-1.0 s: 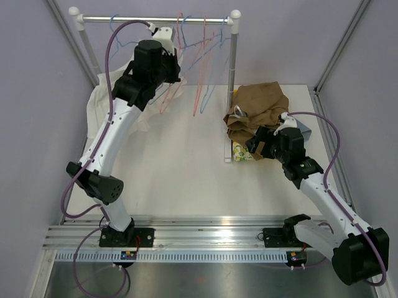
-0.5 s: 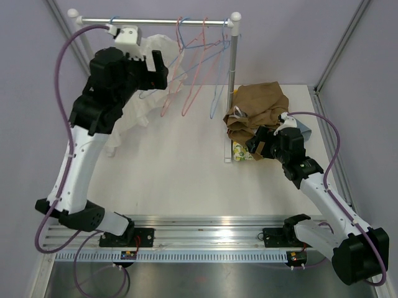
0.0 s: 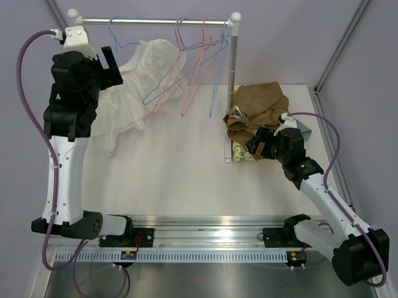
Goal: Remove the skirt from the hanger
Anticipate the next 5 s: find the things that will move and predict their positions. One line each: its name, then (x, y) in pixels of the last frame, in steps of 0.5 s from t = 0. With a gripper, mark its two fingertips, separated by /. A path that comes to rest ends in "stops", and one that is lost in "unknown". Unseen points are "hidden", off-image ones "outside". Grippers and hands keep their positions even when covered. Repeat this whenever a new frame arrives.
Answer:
white skirt: (136, 91) (138, 88) (147, 80) (121, 100) (135, 108) (137, 110) (140, 105) (138, 130) (163, 147) (178, 150) (235, 166)
blue wire hanger: (123, 53) (123, 53) (126, 51) (114, 55) (119, 62) (122, 68) (117, 76) (113, 97) (123, 136) (121, 157) (122, 150)
robot's left gripper: (86, 72)/(115, 67) (94, 56)/(117, 52) (120, 61)/(124, 61) (118, 55)/(118, 55) (122, 63)/(122, 63) (127, 69)/(127, 69) (120, 68)/(120, 68) (108, 87)/(108, 87) (128, 113)/(128, 113) (114, 146)/(114, 146) (120, 139)/(121, 139)
robot's right gripper: (247, 143)/(266, 147) (246, 145)/(264, 149) (245, 146)/(264, 150) (250, 135)/(269, 139) (210, 113)/(231, 103) (116, 152)/(142, 134) (143, 162)/(143, 162) (163, 208)/(163, 208) (176, 195)/(176, 195) (194, 164)/(194, 164) (265, 124)/(265, 124)

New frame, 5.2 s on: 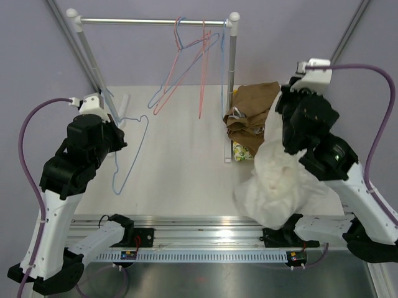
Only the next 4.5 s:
white skirt: (280, 177) (272, 111) (270, 108) (278, 113) (277, 116) (278, 120) (279, 124) stops
blue wire hanger: (127, 144) (125, 121) (135, 86) (153, 65) (161, 66) (156, 64) (155, 64) (159, 64) (159, 62) (159, 67)
brown garment: (257, 117) (257, 117) (254, 120) (249, 121) stops
robot's left gripper: (123, 132)/(123, 132) (122, 109)/(122, 109) (131, 73)/(131, 73) (151, 53)/(151, 53) (151, 70)/(168, 70) (111, 128)/(138, 127) (104, 164)/(129, 162) (106, 167)/(130, 165) (101, 169)/(125, 165) (100, 168)/(124, 163)
robot's right gripper: (288, 84)/(288, 84) (298, 22)/(298, 22) (262, 137)/(264, 137) (250, 144)/(268, 149) (252, 146)/(270, 151) (265, 139)/(284, 144) (302, 178)/(319, 177) (300, 183)/(320, 185) (281, 172)/(302, 173) (286, 177)/(306, 176)

